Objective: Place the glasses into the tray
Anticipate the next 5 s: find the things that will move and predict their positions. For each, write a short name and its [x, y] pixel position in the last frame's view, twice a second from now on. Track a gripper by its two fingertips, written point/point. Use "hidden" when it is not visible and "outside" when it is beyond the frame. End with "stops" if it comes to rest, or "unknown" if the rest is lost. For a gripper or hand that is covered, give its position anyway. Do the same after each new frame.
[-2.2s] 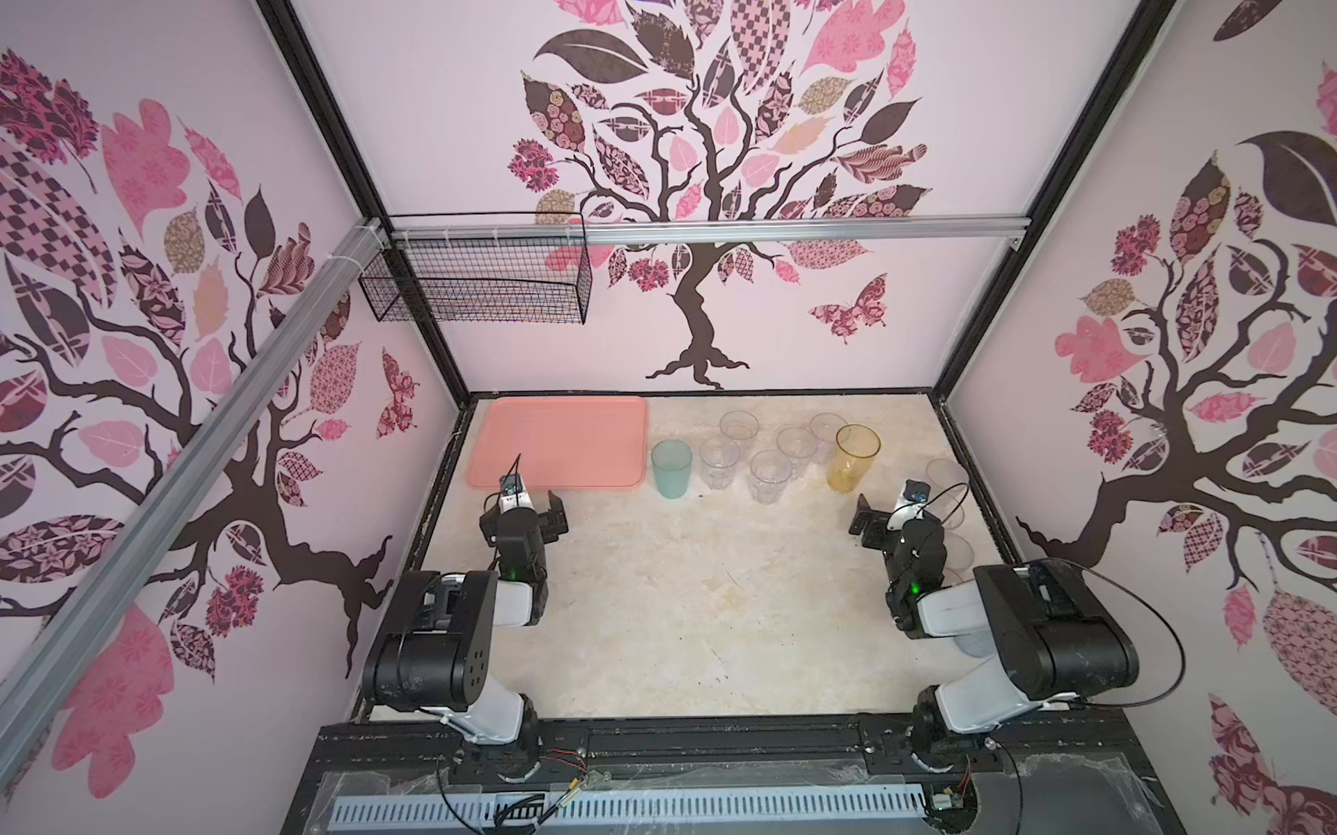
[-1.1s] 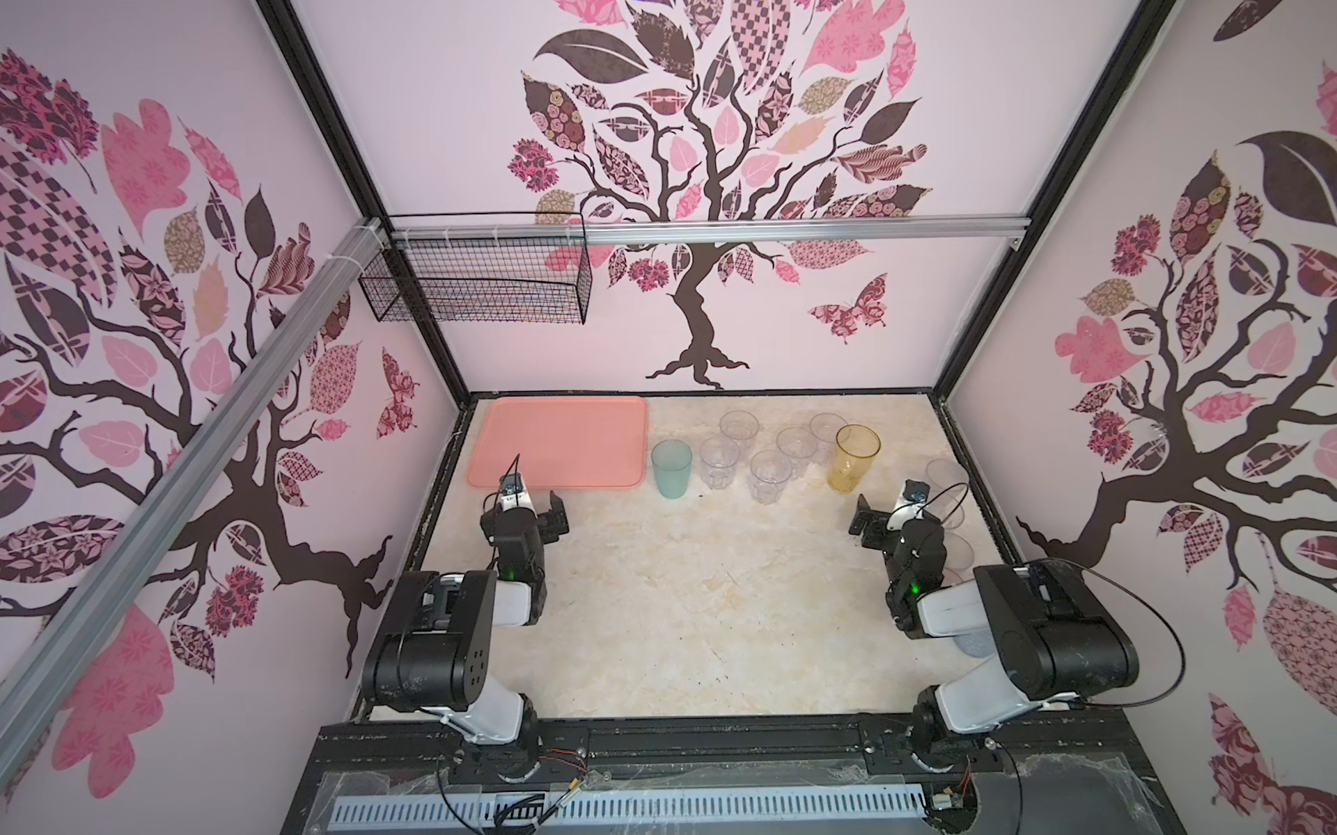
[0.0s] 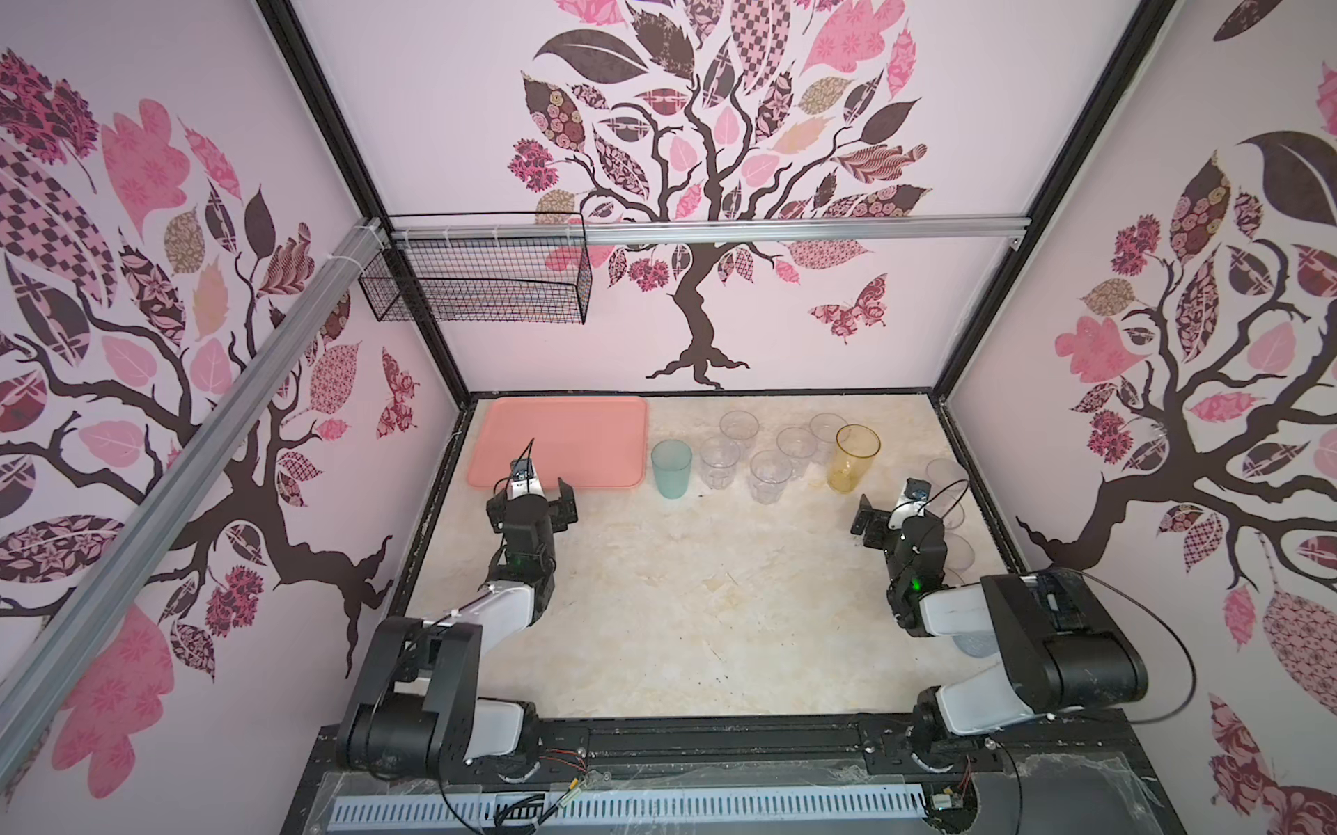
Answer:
pink tray: [560, 443] [560, 443] [560, 443] [560, 443] [560, 443] [560, 443] [560, 443] [560, 443] [560, 452] [559, 486] [555, 533]
robot's left gripper: [507, 490]/[558, 481] [503, 489]/[556, 471] [498, 499]/[540, 474] [527, 488]/[568, 467] [559, 459]/[593, 441] [556, 485]/[585, 465] [553, 524]/[579, 503] [549, 470]/[577, 452] [556, 482]/[583, 466] [550, 538]/[573, 520] [554, 592]/[574, 567]
robot's right gripper: [862, 497]/[912, 505] [874, 455]/[920, 477] [839, 476]/[865, 504] [764, 534]/[805, 547] [756, 550]/[800, 559] [756, 548]/[800, 557] [755, 550]/[798, 559] [750, 554]/[793, 562] [749, 553]/[793, 561] [748, 539]/[790, 548] [740, 549]/[778, 559]

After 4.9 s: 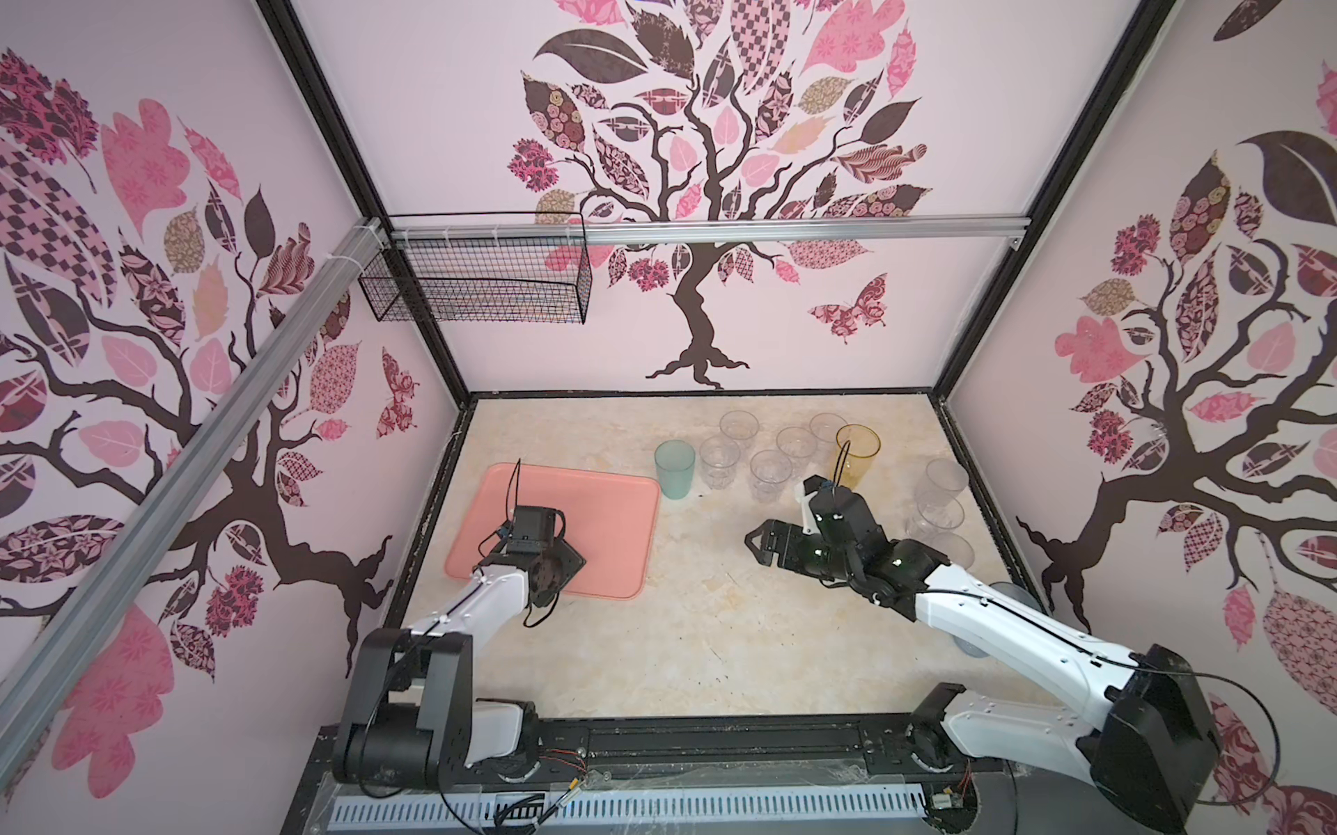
pink tray: [556, 528] [554, 553] [552, 553] [556, 555] [599, 570] [689, 601] [696, 601] [699, 596] [710, 582] stops
robot's left gripper: [555, 584]/[576, 561] [540, 614]/[565, 586] [533, 590]/[562, 567] [535, 577]/[563, 555] [547, 567]/[576, 548] [585, 549]/[622, 542] [547, 572]/[587, 552] [582, 602]/[617, 583] [609, 574]/[641, 558] [588, 536]/[623, 520] [557, 544]/[596, 532]
robot's right gripper: [744, 541]/[783, 552] [685, 586]/[723, 587] [647, 579]/[675, 577] [643, 579]/[660, 577] [693, 589]/[700, 588] [790, 591]/[796, 591] [788, 587]/[799, 587] [784, 582]/[797, 585] [794, 564]/[809, 570] [792, 542]/[823, 551] [748, 538]/[781, 536]

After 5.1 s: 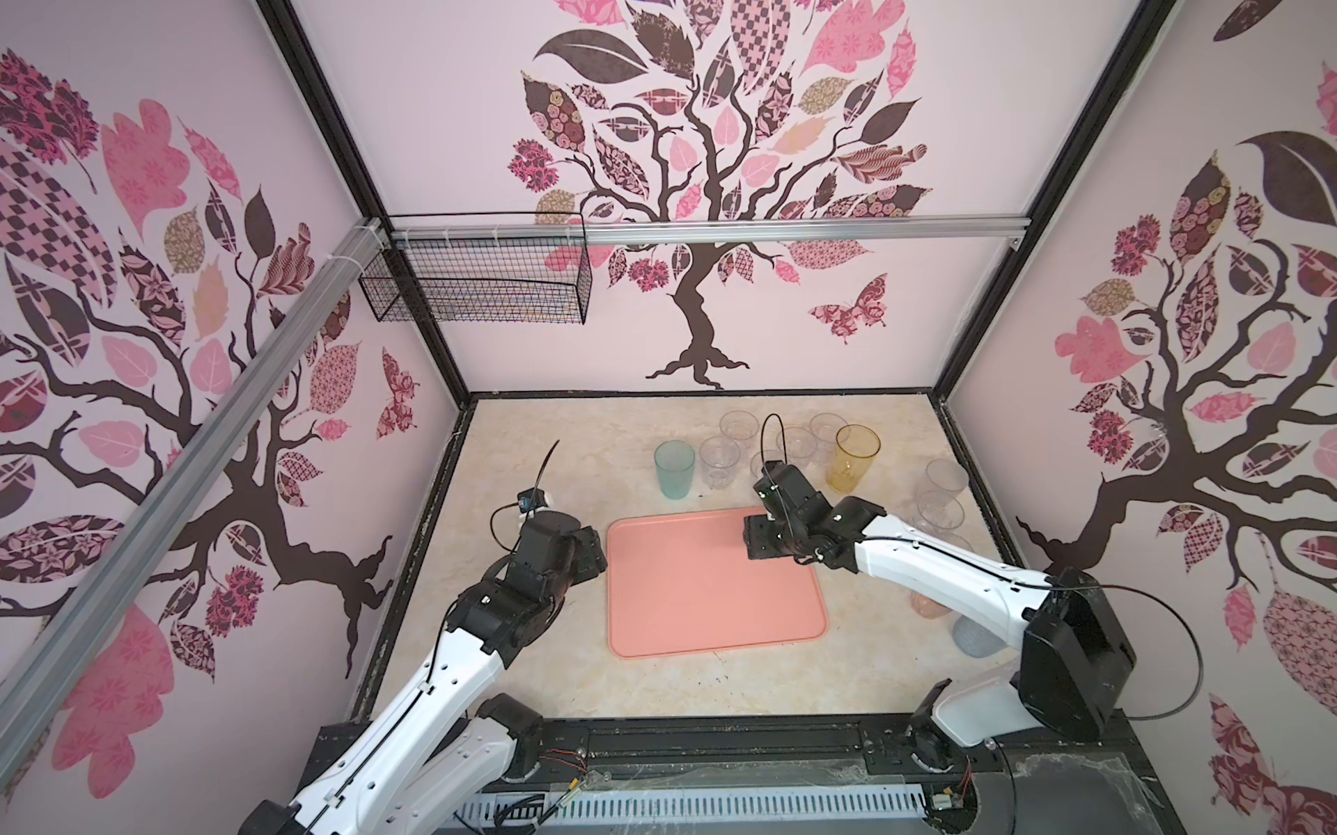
teal glass: [675, 468] [675, 468] [675, 468] [675, 468] [674, 468] [668, 472] [656, 474] [633, 513] [629, 525] stops
robot's left gripper: [559, 549]/[597, 536] [605, 541]/[644, 537] [601, 514]/[638, 509] [611, 516]/[645, 513] [616, 523]/[650, 520] [605, 518]/[641, 515] [562, 506]/[600, 499] [533, 516]/[572, 505] [538, 523]/[577, 512] stops
robot's right gripper: [745, 536]/[776, 533] [728, 504]/[754, 502] [681, 454]/[703, 452] [682, 451]/[698, 449] [683, 454]/[692, 453] [684, 455]/[687, 455] [673, 459]/[675, 459] [647, 500]/[649, 500] [646, 503]/[648, 503] stops

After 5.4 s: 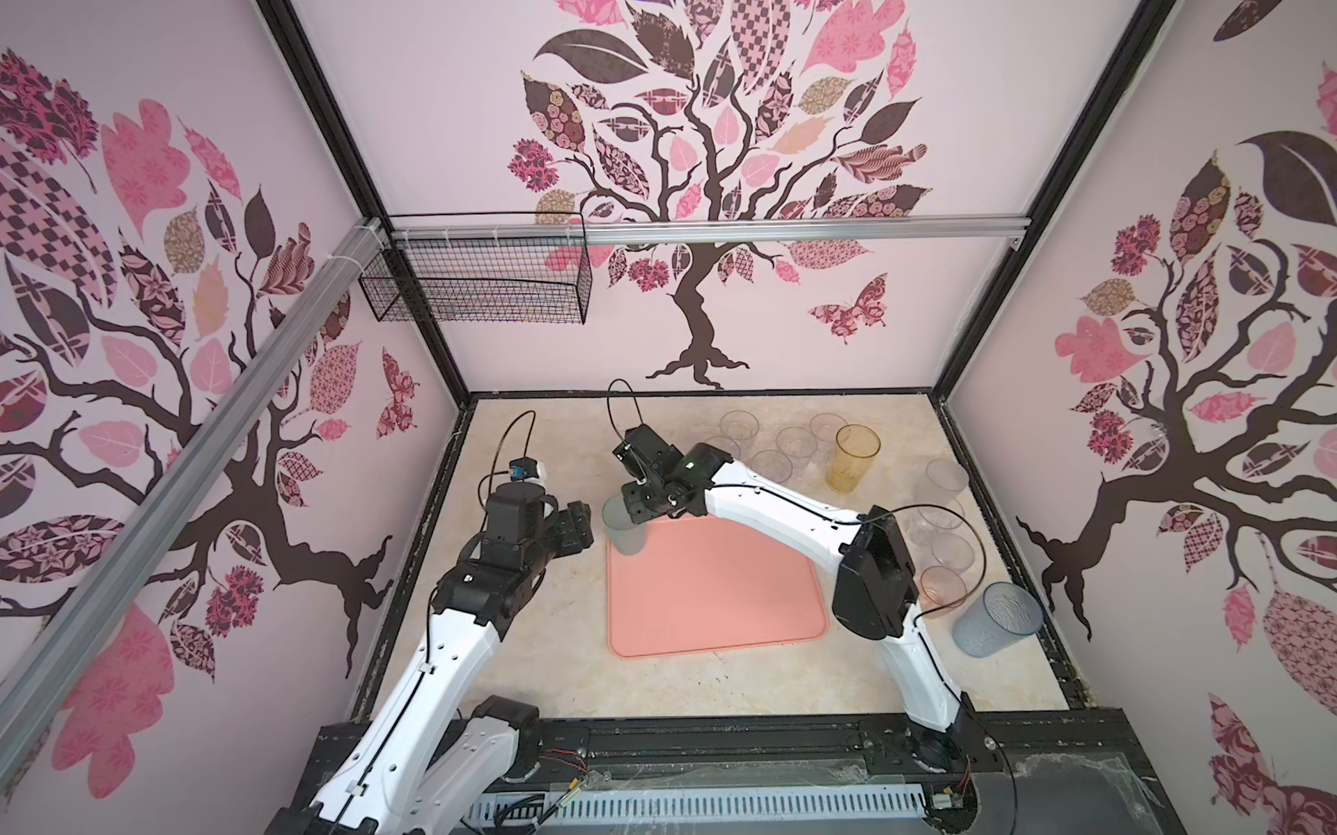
amber glass: [852, 457] [852, 457] [852, 457] [852, 457] [852, 457] [852, 457] [847, 450] [840, 445] [783, 488] [700, 568] [671, 582]
robot's left gripper: [551, 518]/[589, 510] [643, 510]/[682, 523] [691, 534]/[727, 550] [686, 520]/[724, 541] [694, 524]/[731, 546] [691, 528]/[728, 550] [684, 523]/[722, 544] [654, 504]/[695, 520] [594, 507]/[640, 519] [532, 537]/[577, 530] [544, 553]/[586, 543]
robot's right gripper: [632, 504]/[653, 497] [739, 492]/[769, 491] [839, 532]/[869, 542] [880, 459]/[900, 477] [873, 448]/[887, 464] [866, 451]/[876, 462] [870, 462]/[873, 464] [861, 455]/[864, 457] [806, 494]/[810, 495] [719, 563]/[723, 562] [691, 573]/[694, 572]

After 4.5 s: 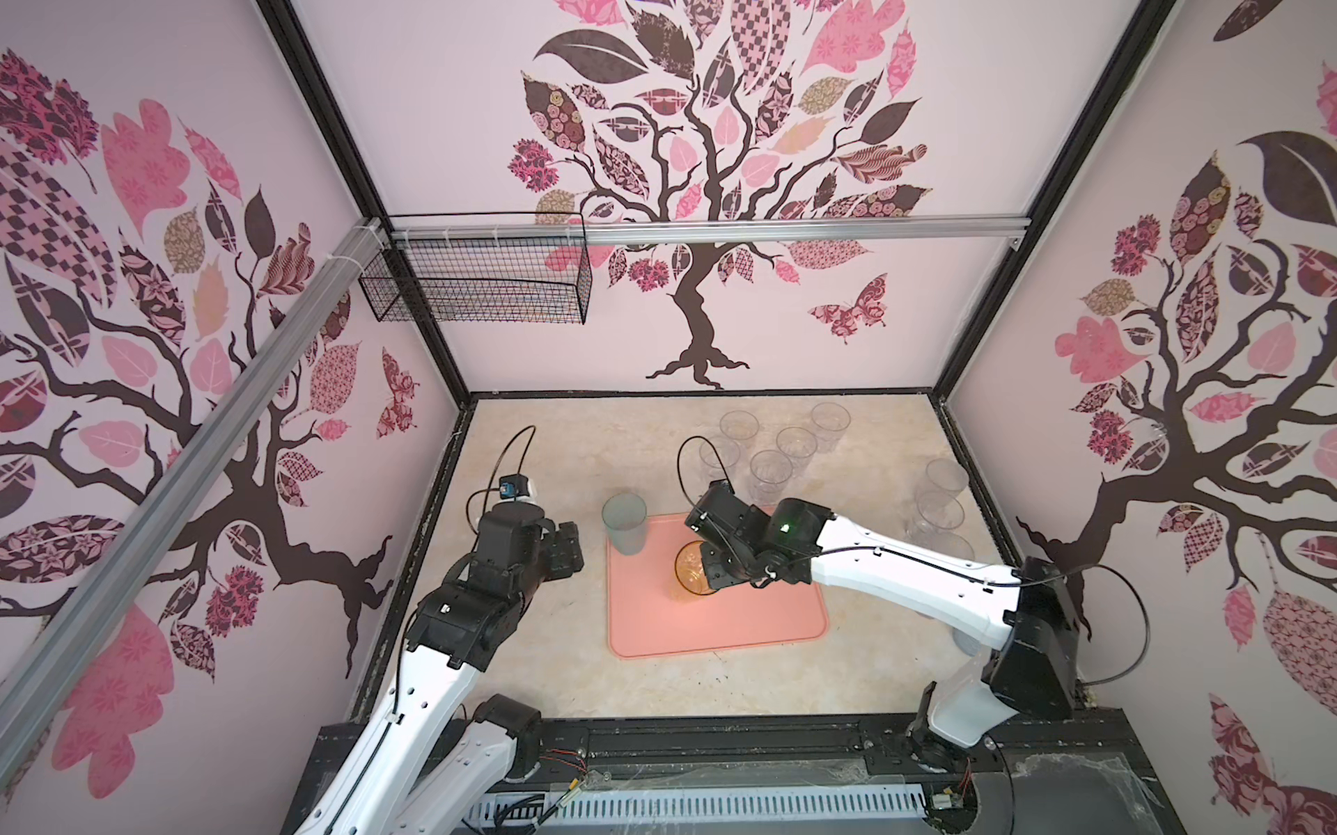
amber glass: [700, 568] [671, 582] [650, 573] [628, 558] stops
robot's left gripper: [532, 537]/[577, 530] [544, 553]/[586, 543] [547, 554]/[588, 543] [545, 553]/[587, 542] [550, 545]/[591, 536] [553, 544]/[594, 534] [555, 544]/[595, 534] [555, 543]/[596, 534] [575, 520]/[617, 521] [684, 516]/[724, 536] [724, 534]/[762, 558]
robot's right gripper: [719, 563]/[723, 562] [691, 573]/[694, 572] [669, 566]/[672, 565] [646, 550]/[649, 549] [648, 548]/[651, 546] [642, 550]/[652, 546] [635, 544]/[648, 539] [630, 545]/[652, 538] [680, 508]/[711, 505] [778, 522]/[812, 524] [819, 534]/[858, 539]

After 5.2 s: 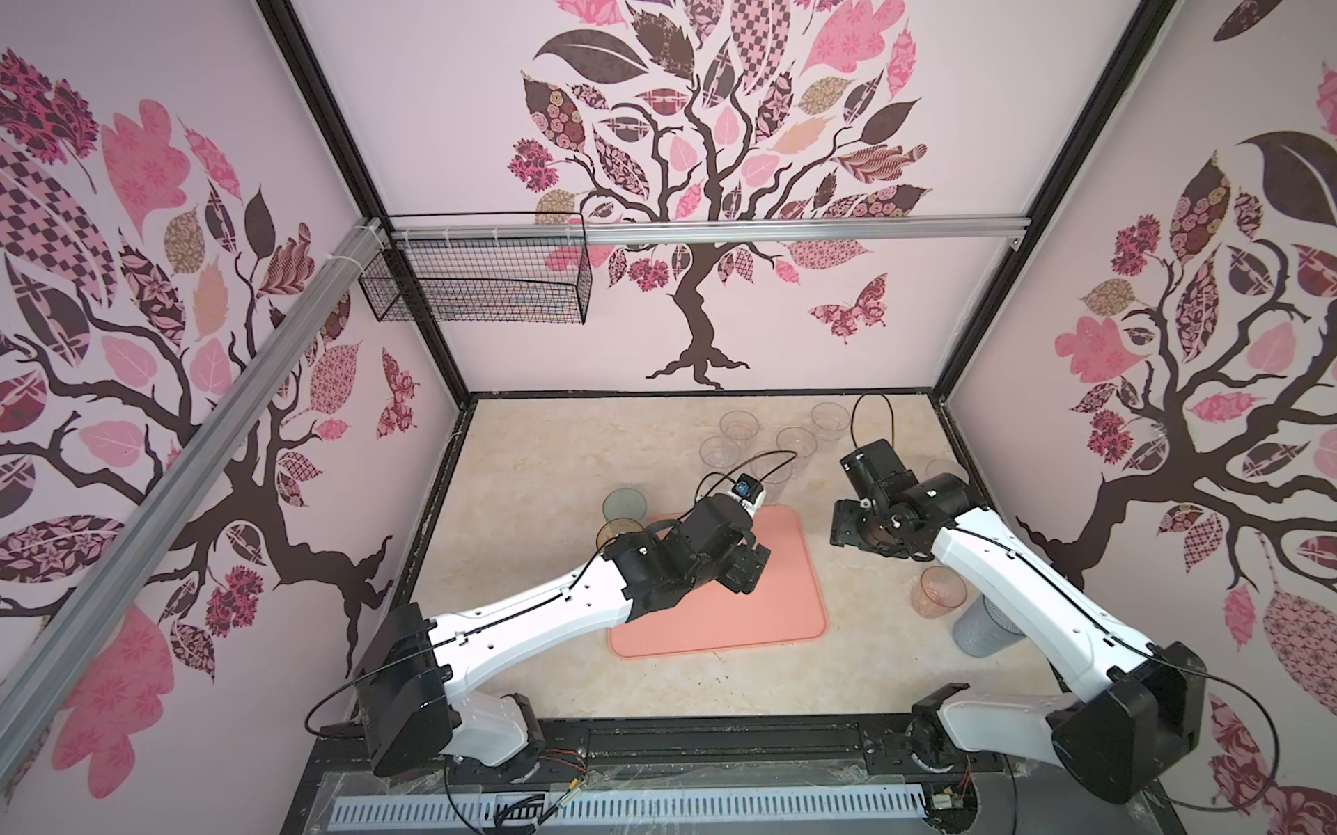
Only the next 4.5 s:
blue-grey glass: [994, 620] [994, 620] [994, 620] [994, 620] [993, 615] [990, 605] [989, 592] [997, 560] [962, 523] [831, 531]
robot's left gripper: [728, 529]/[766, 553] [733, 523]/[770, 548] [730, 517]/[767, 537] [732, 527]/[769, 547] [733, 528]/[770, 547] [732, 527]/[769, 546] [732, 528]/[769, 547] [732, 528]/[769, 547] [730, 527]/[768, 546] [694, 497]/[736, 516]
robot's right gripper: [837, 530]/[877, 538] [943, 509]/[990, 537] [971, 535]/[1015, 575] [969, 554]/[1006, 596] [961, 559]/[984, 587] [969, 560]/[980, 573] [976, 566]/[979, 570] [1001, 524]/[1004, 527] [974, 481]/[978, 485] [824, 494]/[828, 496]

